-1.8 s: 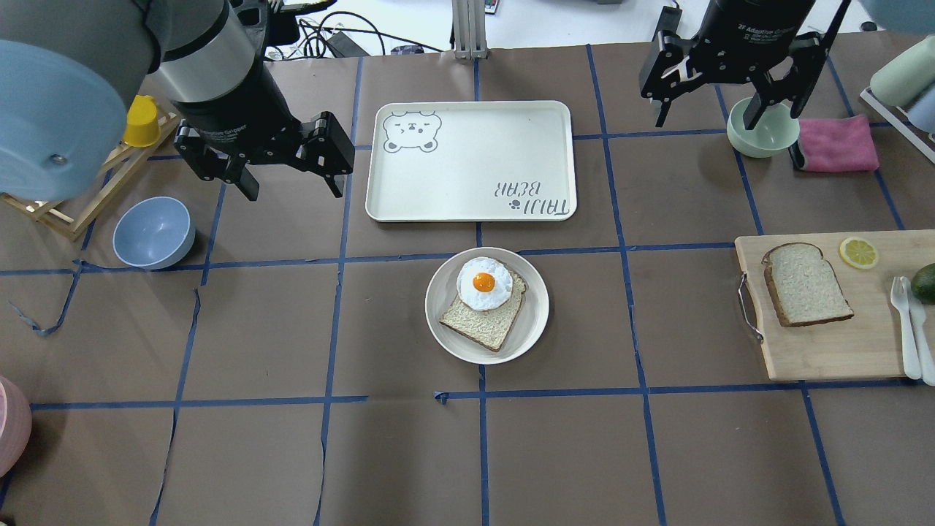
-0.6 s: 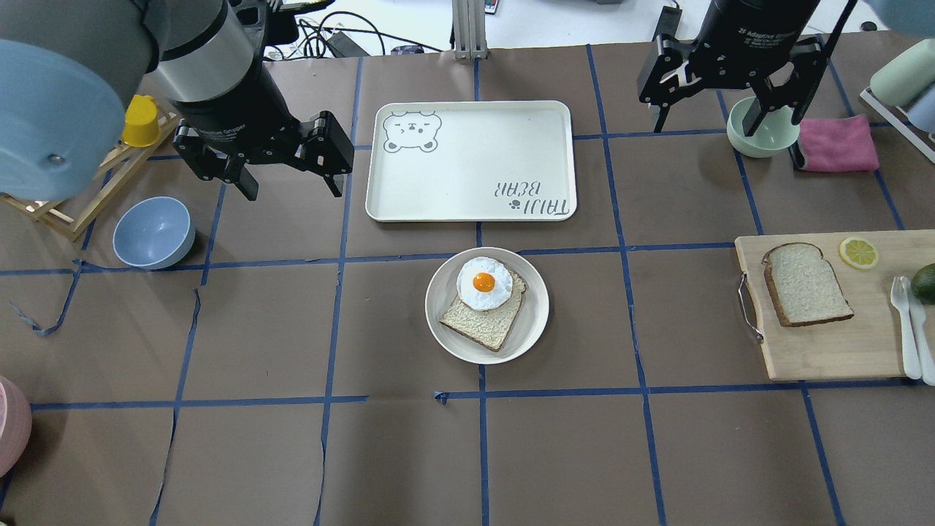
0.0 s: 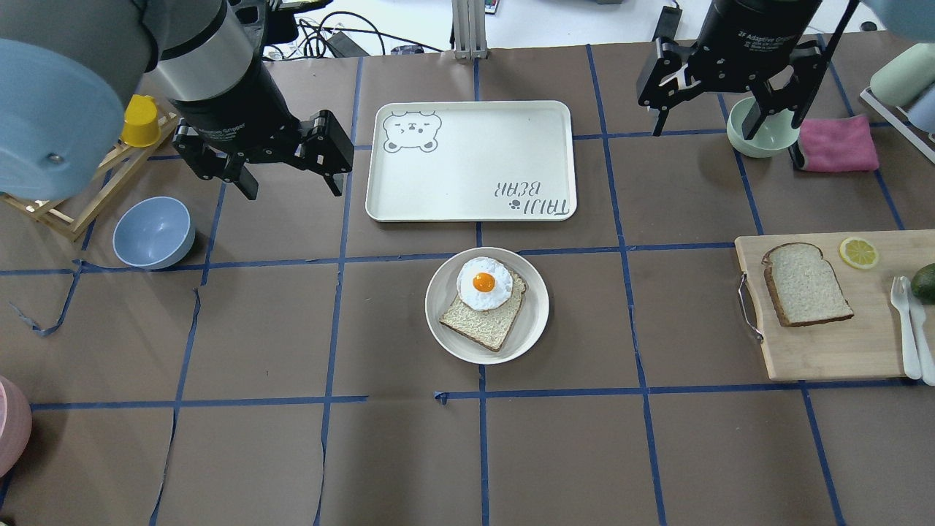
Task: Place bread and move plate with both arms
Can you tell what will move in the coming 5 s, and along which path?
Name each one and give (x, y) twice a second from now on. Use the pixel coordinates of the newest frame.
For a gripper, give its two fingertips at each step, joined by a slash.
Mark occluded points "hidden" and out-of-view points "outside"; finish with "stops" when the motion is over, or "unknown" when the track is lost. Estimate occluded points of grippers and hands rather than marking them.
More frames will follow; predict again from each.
robot's right gripper: (658, 130)/(742, 134) (658, 139)/(741, 144) (667, 148)/(750, 151) (702, 172)/(781, 174) (728, 215)/(797, 220) (750, 244)/(799, 251) (759, 257)/(809, 265) (756, 259)/(804, 267) (755, 263)/(796, 270) (758, 265)/(792, 271) (771, 268)/(788, 271)

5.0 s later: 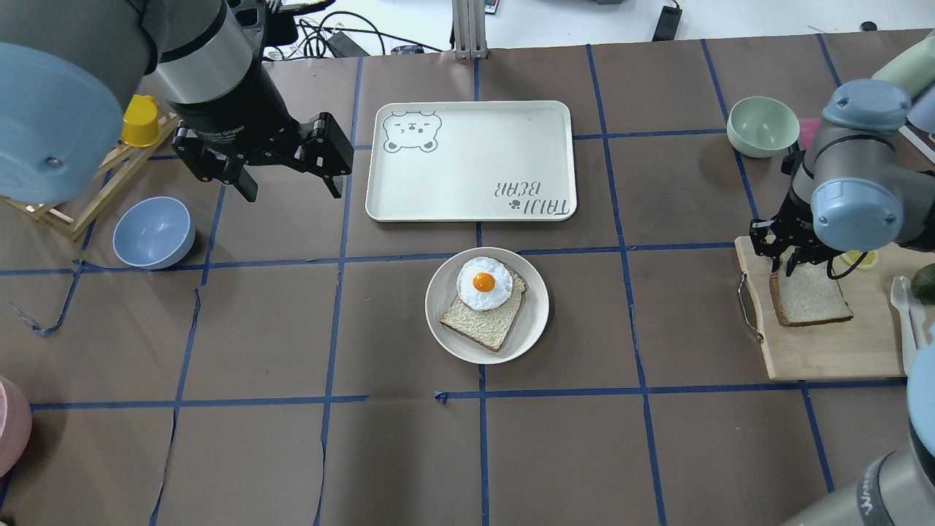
plain bread slice with brown crust: (809, 285) (814, 288) (817, 289) (817, 289) (817, 289) (817, 289) (817, 289) (818, 289) (821, 287) (814, 265) (741, 249)
robot's right gripper: (771, 268)/(788, 271) (781, 269)/(788, 270) (791, 260)/(791, 261) (779, 268)/(796, 271) (767, 269)/(805, 276) (768, 271)/(801, 277) (768, 274)/(798, 279) (780, 277)/(784, 278) (788, 273)/(791, 273) (799, 251)/(801, 251) (723, 217)/(726, 217)

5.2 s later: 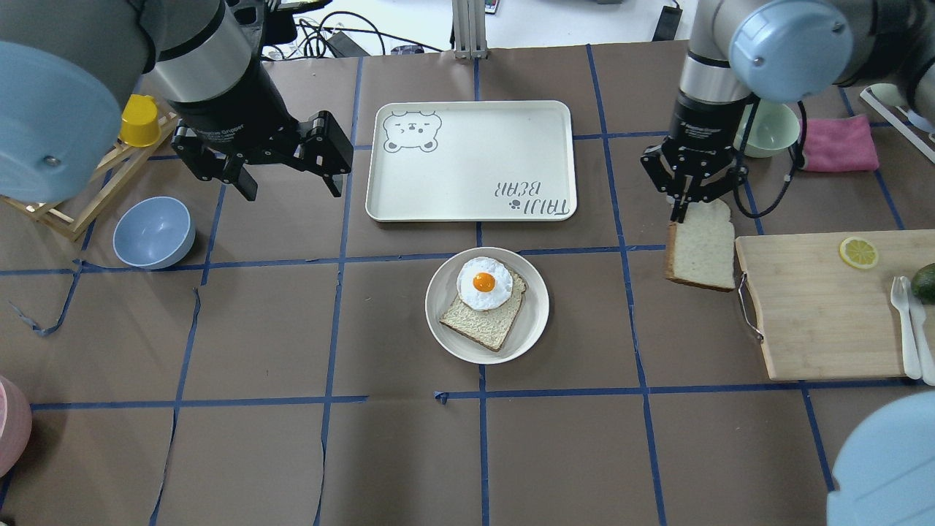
plain bread slice with brown crust: (701, 245) (564, 268) (516, 284) (488, 296) stops
robot's left gripper: (258, 195)/(337, 190) (258, 195)/(337, 190) (258, 194)/(336, 190) (258, 194)/(336, 190) (258, 195)/(336, 191) (256, 193)/(335, 189) (258, 196)/(332, 191) (308, 240)/(373, 227) (361, 299)/(416, 282) (387, 317)/(436, 302) (403, 321)/(433, 313)
robot's right gripper: (679, 218)/(682, 219) (545, 237)/(547, 238) (486, 262)/(488, 263) (473, 266)/(474, 268) (461, 255)/(479, 269) (470, 205)/(520, 232) (558, 171)/(624, 186) (601, 179)/(674, 175) (615, 174)/(688, 167) (655, 157)/(731, 150) (659, 157)/(737, 149)

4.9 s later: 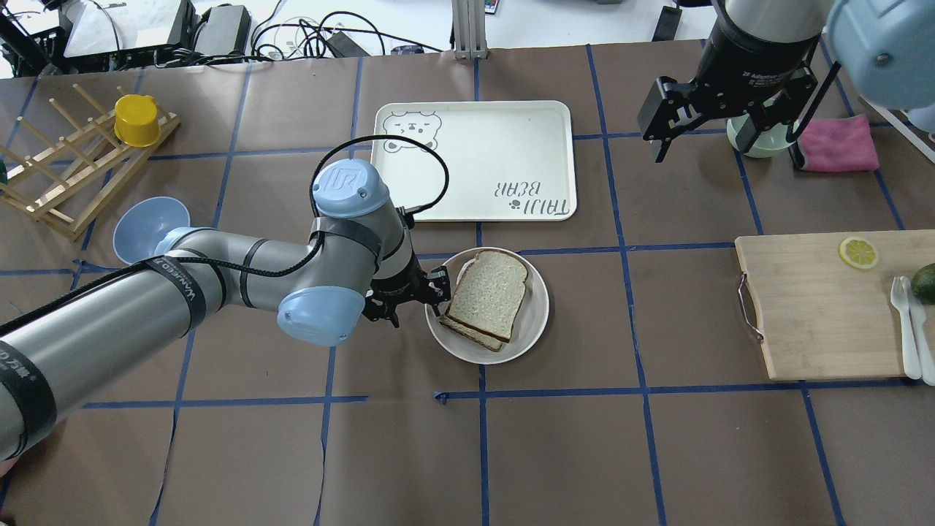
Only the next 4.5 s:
plain bread slice with brown crust: (486, 294) (477, 292) (476, 276) (466, 236) (457, 190) (468, 171) (479, 151) stops
round white plate: (486, 305) (477, 304) (473, 288) (461, 249) (451, 202) (461, 181) (472, 159) stops
sandwich base bread slice: (484, 308) (474, 307) (470, 292) (456, 253) (447, 207) (457, 185) (468, 163) stops
fried egg: hidden hidden hidden hidden (444, 180) (455, 161) (466, 143) stops
robot's left gripper: (397, 321)/(437, 310) (417, 318)/(422, 316) (417, 302)/(420, 301) (400, 270)/(402, 269) (384, 195)/(386, 194) (399, 155)/(401, 154) (419, 168)/(420, 167) (419, 173)/(425, 170) (384, 165)/(423, 146) (332, 177)/(393, 155)

